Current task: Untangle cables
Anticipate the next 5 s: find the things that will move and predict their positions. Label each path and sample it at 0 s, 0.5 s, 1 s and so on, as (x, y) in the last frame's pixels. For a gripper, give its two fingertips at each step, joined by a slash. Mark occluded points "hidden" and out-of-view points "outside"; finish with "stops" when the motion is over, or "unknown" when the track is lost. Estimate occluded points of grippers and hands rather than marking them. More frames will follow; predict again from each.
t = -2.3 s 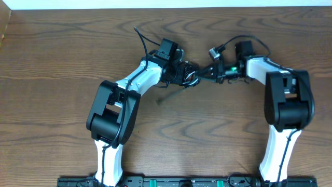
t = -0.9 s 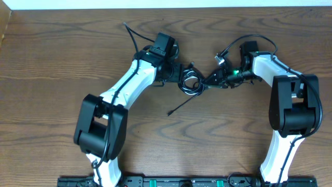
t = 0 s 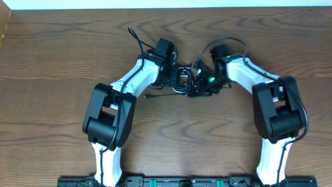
black cable: (179, 82) (180, 82) (179, 83) (178, 84) (178, 84) (174, 84) (174, 85) (173, 84) (176, 81) (182, 79) (185, 78)
white cable: (181, 82) (182, 83) (180, 84) (179, 85) (178, 85) (175, 86) (175, 86) (174, 85) (179, 81) (183, 78) (186, 77)
robot's left gripper: (165, 82)/(178, 82) (168, 82)/(176, 82) (169, 82)/(174, 82) (170, 82)/(175, 83) (169, 83)/(178, 83) (164, 89)/(173, 89) (166, 91)/(166, 91) (164, 91)/(165, 91) (164, 92)/(165, 92) (161, 92)/(164, 92) (157, 81)/(160, 81)
robot's right gripper: (190, 94)/(192, 95) (191, 83)/(193, 83) (186, 85)/(189, 84) (187, 88)/(190, 87) (186, 89)/(188, 89) (184, 91)/(185, 91) (181, 91)/(182, 92) (174, 92)/(174, 92) (181, 87)/(181, 87) (185, 79)/(192, 80) (191, 64)/(192, 64)

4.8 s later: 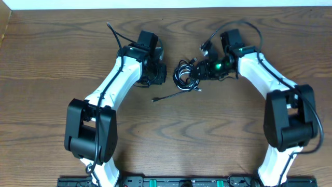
black cable: (185, 78) (185, 78) (191, 87) (195, 95) (195, 95) (195, 95) (183, 88) (161, 78) (158, 82) (162, 95) (166, 105)
white cable: (186, 77) (186, 77) (192, 86) (197, 94) (197, 94) (197, 94) (185, 88) (163, 79) (160, 83) (165, 96) (169, 106)
robot's left gripper: (159, 80)/(162, 80) (153, 81)/(157, 81) (153, 84)/(156, 84) (157, 86)/(158, 86) (155, 87)/(155, 87) (181, 95)/(182, 95) (170, 98)/(171, 98) (147, 92)/(147, 92) (152, 68)/(152, 68) (176, 94)/(177, 94) (164, 94)/(165, 94)
robot's right gripper: (190, 75)/(196, 75) (182, 64)/(182, 64) (204, 85)/(204, 85) (177, 85)/(177, 85) (192, 96)/(192, 96) (225, 86)/(225, 86) (197, 98)/(197, 98) (167, 92)/(167, 92) (175, 62)/(175, 62) (193, 58)/(193, 58) (178, 66)/(179, 66)

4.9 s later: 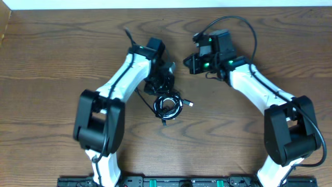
black cable: (166, 105) (166, 105) (167, 100) (169, 83) stops
white cable: (169, 106) (169, 106) (169, 102) (168, 86) stops
robot's left gripper: (170, 96)/(171, 96) (133, 91)/(134, 90) (130, 89)/(131, 89) (131, 78)/(132, 77) (132, 78)/(136, 76) (123, 71)/(126, 69) stops
robot's right gripper: (183, 62)/(184, 62) (169, 88)/(169, 88) (167, 96)/(167, 96) (173, 78)/(174, 79) (163, 66)/(175, 57) (150, 82)/(153, 73) (158, 84)/(159, 78) (162, 89)/(163, 83) (162, 90)/(163, 84) stops

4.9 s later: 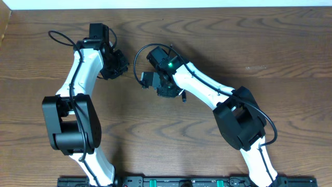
black cable: (170, 82) (169, 82) (169, 85) (168, 79) (167, 74) (166, 71) (163, 74) (160, 79) (161, 78) (165, 80) (161, 80)
white cable: (170, 85) (169, 85) (168, 86) (167, 81) (165, 75) (164, 73) (160, 77) (157, 83) (160, 84) (164, 86) (160, 85)
robot's left gripper: (122, 71)/(126, 69) (122, 71)/(126, 69) (123, 71)/(127, 69) (133, 69)/(137, 66) (152, 70)/(156, 66) (156, 64)/(159, 63) (150, 68)/(156, 62) (151, 69)/(159, 58) (159, 69)/(164, 59) (162, 67)/(162, 67) (154, 69)/(154, 69)
robot's right gripper: (164, 92)/(165, 87) (163, 90)/(163, 87) (162, 91)/(162, 91) (170, 76)/(170, 76) (170, 67)/(170, 67) (168, 67)/(168, 67) (163, 71)/(163, 71) (157, 79)/(157, 79) (160, 77)/(160, 77) (163, 76)/(163, 76) (166, 78)/(166, 78)

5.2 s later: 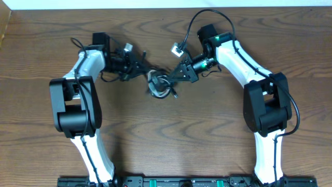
black cable: (159, 81) (156, 81) (154, 81) (153, 82) (153, 82) (153, 82) (153, 82) (153, 82) (152, 82) (151, 81) (150, 79)
white cable: (158, 85) (155, 85) (152, 85) (151, 85) (151, 85) (151, 85) (151, 85) (151, 85) (151, 86) (150, 84) (149, 80)
robot's left gripper: (146, 69)/(146, 69) (138, 70)/(138, 69) (138, 70)/(138, 69) (138, 70)/(138, 69) (138, 70)/(138, 70) (138, 70)/(138, 70) (138, 70)/(138, 70) (137, 72)/(139, 69) (135, 74)/(141, 66) (134, 75)/(142, 65) (133, 76)/(143, 63)
robot's right gripper: (169, 79)/(169, 79) (169, 80)/(170, 78) (151, 86)/(152, 83) (155, 90)/(154, 83) (150, 91)/(150, 84) (150, 91)/(149, 86) (149, 94)/(148, 86) (149, 95)/(148, 86) (148, 91)/(148, 91) (145, 95)/(145, 95) (153, 73)/(153, 73)

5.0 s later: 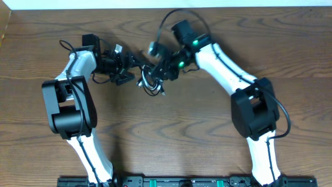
black cable: (150, 79) (155, 72) (155, 71) (155, 70) (153, 71) (150, 72) stops
white cable: (149, 80) (154, 70) (153, 70) (152, 71) (150, 72) (148, 73) stops
robot's left gripper: (133, 76)/(143, 63) (133, 68)/(137, 62) (147, 68)/(150, 66) (146, 67)/(146, 67) (131, 71)/(131, 71) (138, 70)/(139, 70) stops
robot's right gripper: (153, 73)/(153, 73) (157, 58)/(157, 58) (157, 59)/(157, 59) (158, 57)/(158, 57) (182, 49)/(182, 49) (151, 64)/(153, 61) (145, 73)/(146, 66) (146, 72)/(146, 64) (146, 74)/(146, 70) (146, 65)/(146, 65) (165, 51)/(166, 50)

